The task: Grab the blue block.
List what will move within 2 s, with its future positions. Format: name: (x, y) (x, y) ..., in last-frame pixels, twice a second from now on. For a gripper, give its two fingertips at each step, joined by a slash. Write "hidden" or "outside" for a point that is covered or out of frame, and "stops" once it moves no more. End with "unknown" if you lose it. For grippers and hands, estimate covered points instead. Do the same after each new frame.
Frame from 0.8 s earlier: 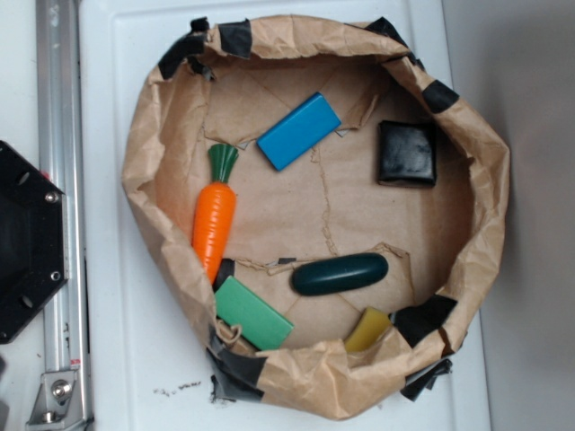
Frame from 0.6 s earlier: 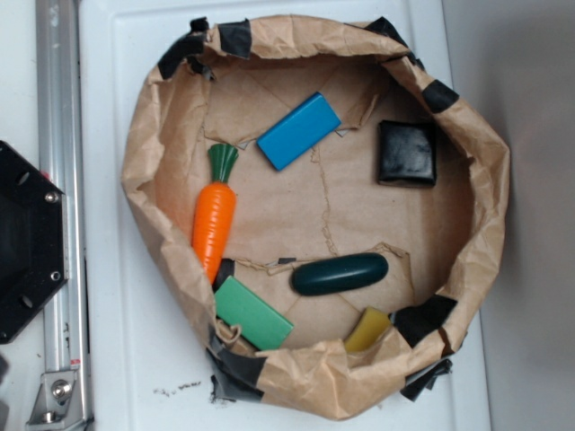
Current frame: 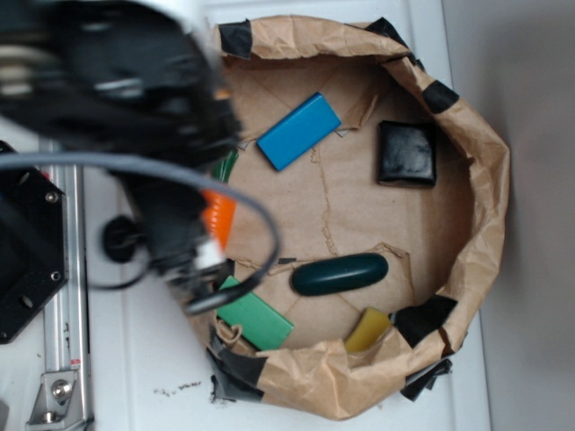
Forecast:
robot's right gripper: (160, 152)/(191, 261) (286, 144)/(326, 223) (276, 120)/(311, 192) (277, 102)/(308, 173) (309, 95)/(341, 156)

